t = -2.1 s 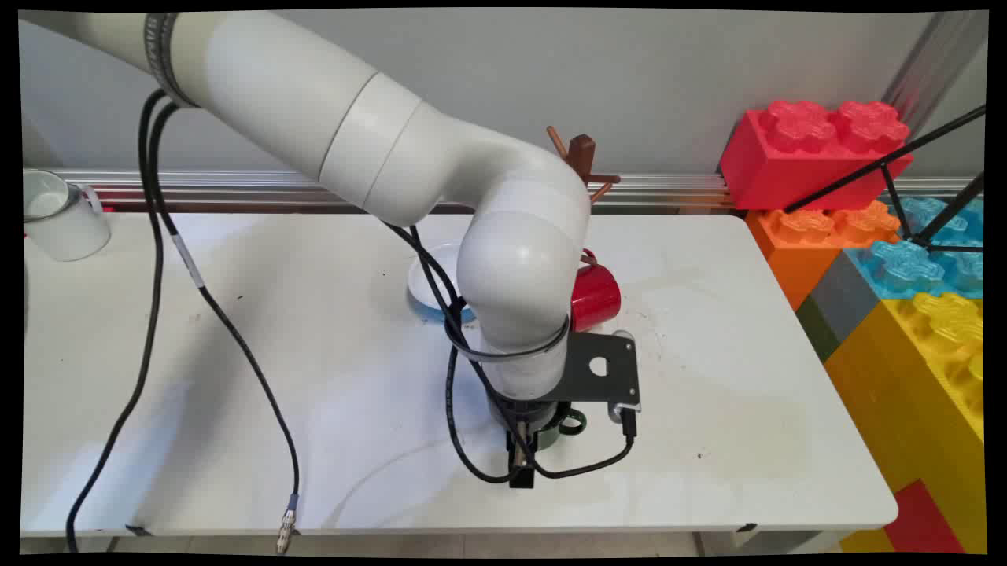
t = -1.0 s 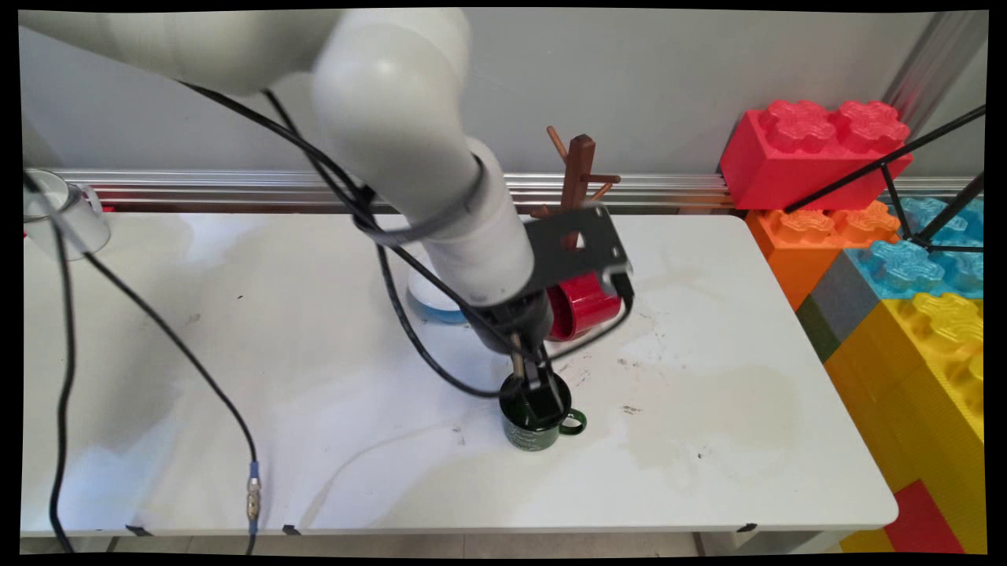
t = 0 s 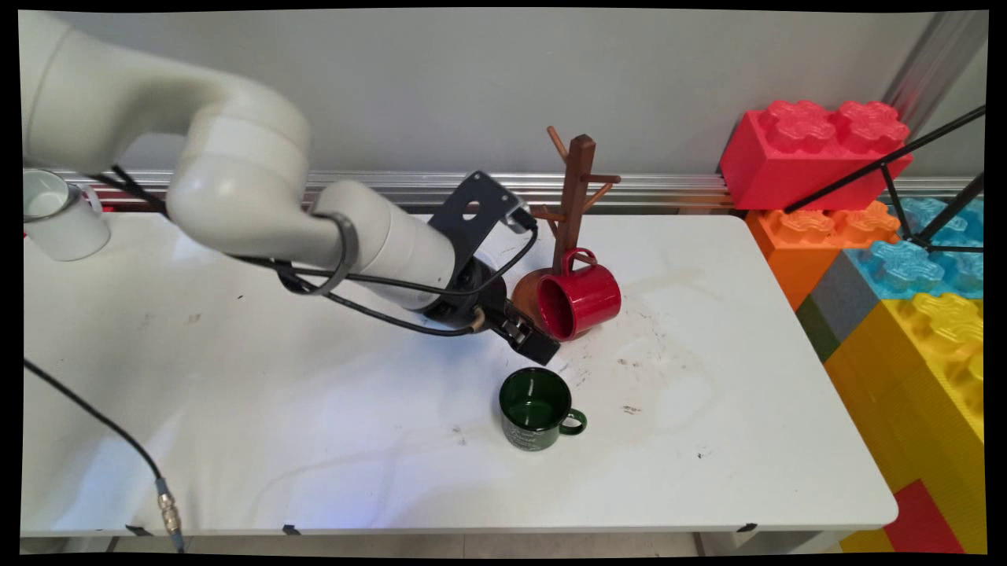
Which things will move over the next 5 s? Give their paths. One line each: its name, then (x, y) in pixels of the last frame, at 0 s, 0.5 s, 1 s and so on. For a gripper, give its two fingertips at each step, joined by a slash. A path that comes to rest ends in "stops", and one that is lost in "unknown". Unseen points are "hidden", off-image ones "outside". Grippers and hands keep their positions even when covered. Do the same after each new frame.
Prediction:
red mug: (581, 297) (581, 297) (581, 297) (581, 297) (581, 297) (581, 297) (581, 297) (582, 297) (586, 296) (589, 296) (604, 302)
black two-finger gripper: (551, 355)/(537, 313) (570, 335)/(555, 296) (587, 323)/(571, 286) (590, 331)/(574, 293) (594, 325)/(577, 289) (600, 322)/(582, 288) (603, 322)/(585, 289) (602, 319)/(586, 292) (598, 316)/(586, 298) (594, 313)/(587, 304) (607, 317)/(600, 309)

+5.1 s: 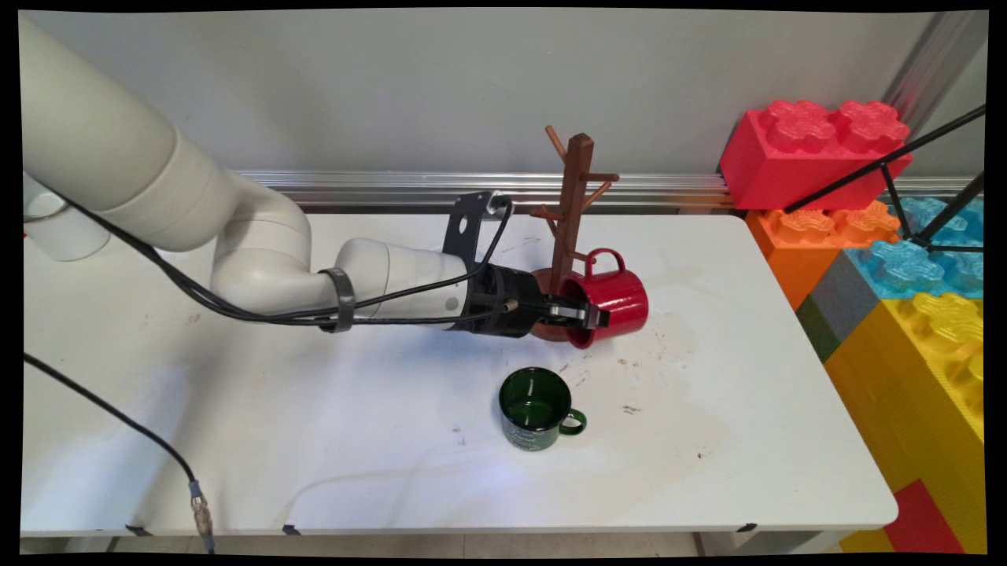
red mug: (606, 303) (628, 313) (645, 301) (651, 298) (636, 300) (603, 284) (555, 281) (495, 295) (448, 318) (430, 339) (428, 359)
black two-finger gripper: (609, 318)/(603, 310) (630, 327)/(624, 319) (650, 314)/(644, 306) (658, 310)/(651, 302) (646, 314)/(640, 306) (616, 297)/(611, 289) (566, 295)/(563, 287) (504, 317)/(502, 308) (459, 343)/(457, 334) (445, 366)/(441, 356) (447, 387)/(442, 376)

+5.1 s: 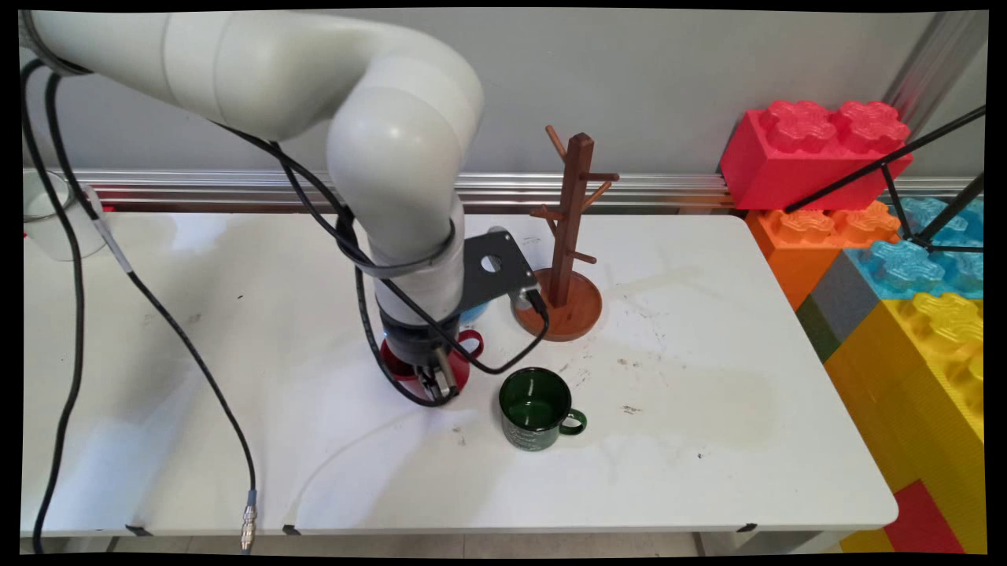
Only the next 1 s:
black two-finger gripper: (447, 390)/(442, 379) (463, 404)/(448, 380) (476, 410)/(445, 369)

